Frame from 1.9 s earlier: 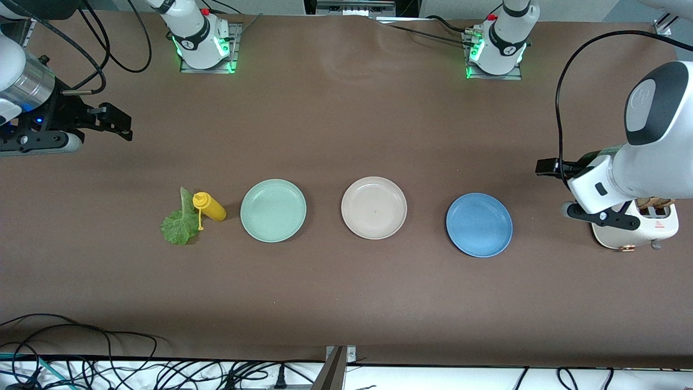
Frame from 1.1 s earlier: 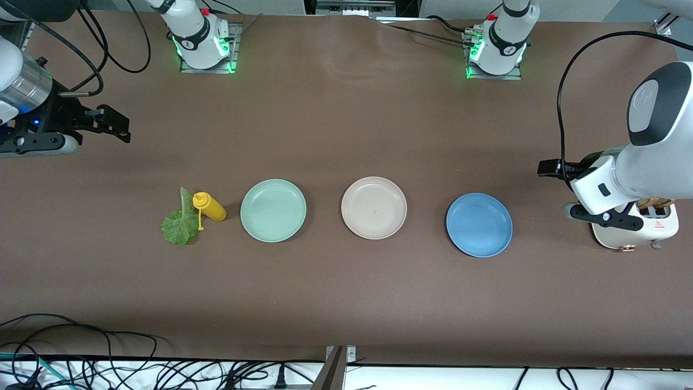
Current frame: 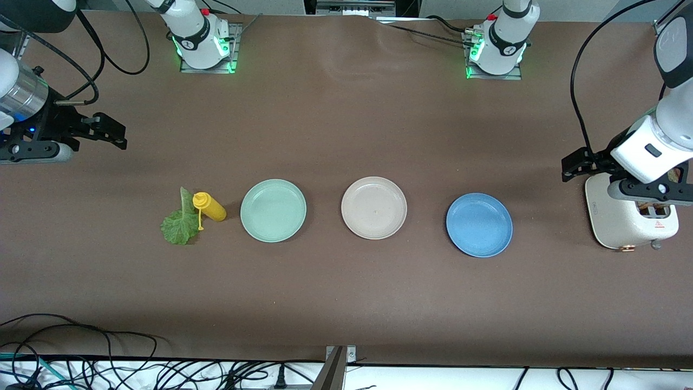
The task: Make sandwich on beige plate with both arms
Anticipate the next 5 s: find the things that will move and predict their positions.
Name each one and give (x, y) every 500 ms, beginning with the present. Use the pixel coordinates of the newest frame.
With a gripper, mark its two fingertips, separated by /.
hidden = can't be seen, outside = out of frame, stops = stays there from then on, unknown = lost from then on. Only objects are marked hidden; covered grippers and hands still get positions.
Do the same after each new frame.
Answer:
robot's left gripper: (565, 177)/(609, 181) (566, 175)/(610, 179) (568, 166)/(612, 168) (552, 154)/(597, 158) (555, 155)/(600, 158) stops
robot's right gripper: (79, 147)/(123, 146) (80, 147)/(123, 145) (80, 147)/(123, 145) (79, 147)/(123, 145) (80, 147)/(123, 145) (82, 147)/(125, 145) (82, 148)/(125, 146) (87, 152)/(129, 150) (89, 153)/(131, 151) (98, 159)/(138, 158) (106, 171)/(142, 172)

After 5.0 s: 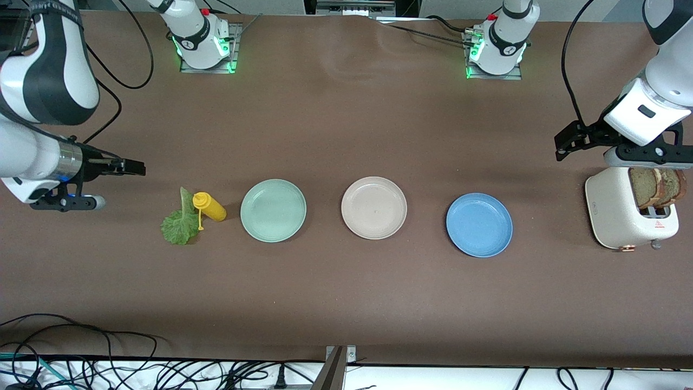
green lettuce leaf: (181, 219) (181, 219) (181, 219) (181, 219) (181, 219) (181, 219) (181, 219) (178, 222) (172, 225) (157, 223) (150, 214)
slice of brown bread: (646, 186) (646, 186) (646, 186) (646, 186) (646, 186) (646, 186) (646, 186) (646, 187) (621, 192) (529, 191) (440, 188)
robot's left gripper: (559, 156)/(603, 158) (572, 162)/(615, 162) (581, 171)/(620, 169) (618, 180)/(659, 179) (634, 181)/(674, 183) (632, 182)/(665, 182) (640, 178)/(646, 178) (655, 175)/(660, 175) (644, 174)/(648, 175) (539, 182)/(542, 183) (446, 178)/(448, 180)
robot's right gripper: (106, 171)/(142, 171) (117, 179)/(151, 180) (124, 190)/(156, 192) (139, 201)/(169, 203) (153, 203)/(181, 205) (165, 206)/(191, 209) (168, 208)/(194, 211) (176, 210)/(188, 211) (178, 213)/(180, 214) (159, 209)/(160, 209) (148, 199)/(150, 199)

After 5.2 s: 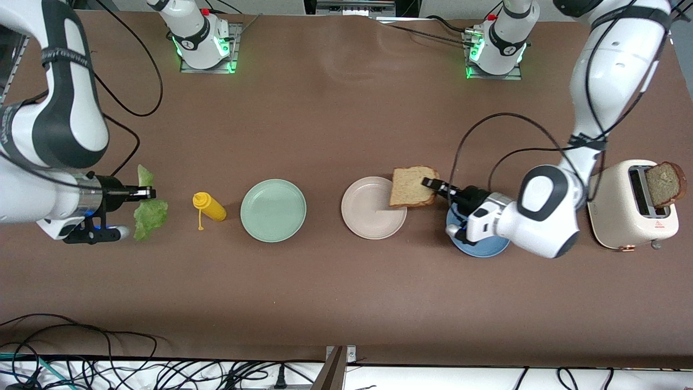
green lettuce leaf: (149, 209) (181, 203) (213, 200) (245, 201) (287, 201) (324, 203) (351, 206) (367, 210) (371, 213) stops
slice of brown bread: (414, 186) (390, 193) (376, 203) stops
robot's left gripper: (422, 179)/(424, 180) (385, 189)/(386, 190) (382, 194)/(389, 200) (410, 211)/(425, 225) (444, 216)/(464, 235) (502, 207)/(534, 226) (557, 186)/(600, 201) (561, 167)/(603, 179) (555, 160)/(597, 173) (565, 158)/(608, 169) (572, 154)/(614, 164)
robot's right gripper: (152, 193)/(153, 193) (187, 184)/(189, 184) (215, 187)/(217, 187) (243, 189)/(245, 190) (299, 187)/(300, 187) (327, 196)/(329, 196) (362, 196)/(363, 197) (372, 204)/(375, 205) (369, 199)/(384, 204) (352, 196)/(371, 204) (296, 190)/(321, 200)

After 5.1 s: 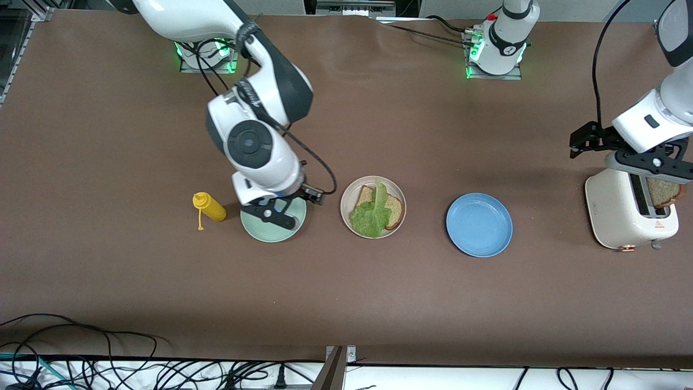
robot's left gripper: (574, 154)/(617, 165) (590, 155)/(636, 164) stops
robot's right gripper: (286, 190)/(311, 199) (221, 188)/(250, 195) (175, 185)/(207, 183) (152, 198)/(183, 187) (154, 205)/(178, 187) (153, 208)/(170, 184) (172, 220)/(184, 191) (178, 220)/(188, 191) (192, 222)/(199, 194) (206, 222)/(212, 194) (212, 222)/(218, 194)

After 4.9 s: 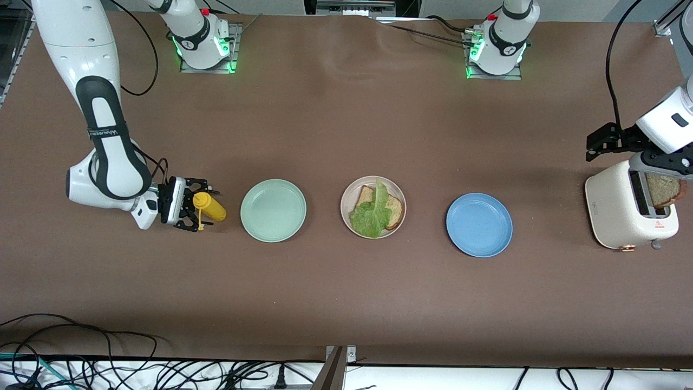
yellow mustard bottle: (210, 207) (212, 210) (221, 216) (232, 217) (270, 207) (306, 195) (329, 190) (335, 186) (332, 184) (330, 182) (327, 181)
robot's right gripper: (211, 222)/(217, 194) (219, 218)/(221, 205) (227, 219)/(229, 211) (237, 216)/(240, 209) (271, 205)/(276, 198) (300, 193)/(306, 187) (322, 188)/(329, 183) (325, 185)/(331, 180) (327, 186)/(332, 181) (322, 186)/(326, 181) (320, 184)/(325, 180)

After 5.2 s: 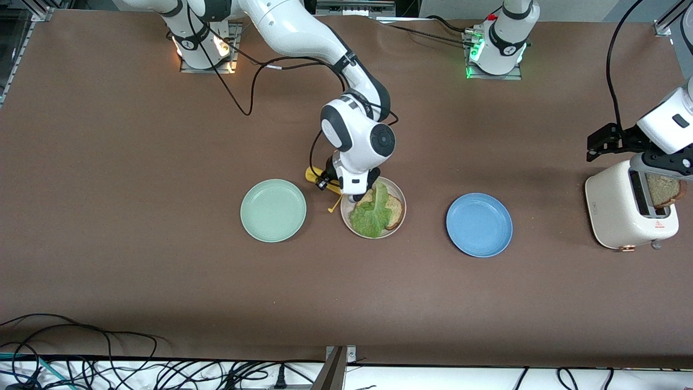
yellow mustard bottle: (326, 181) (318, 175) (317, 179) (297, 187) (263, 205) (222, 218) (204, 221) (207, 222) (212, 222) (216, 219) (220, 217)
robot's right gripper: (318, 181)/(322, 176) (310, 174)/(313, 169) (309, 178)/(313, 173) (292, 186)/(297, 180) (249, 203)/(254, 196) (212, 215)/(216, 208) (204, 222)/(208, 215) (210, 223)/(213, 217) (217, 225)/(219, 218) (223, 227)/(227, 214) (214, 235)/(223, 207)

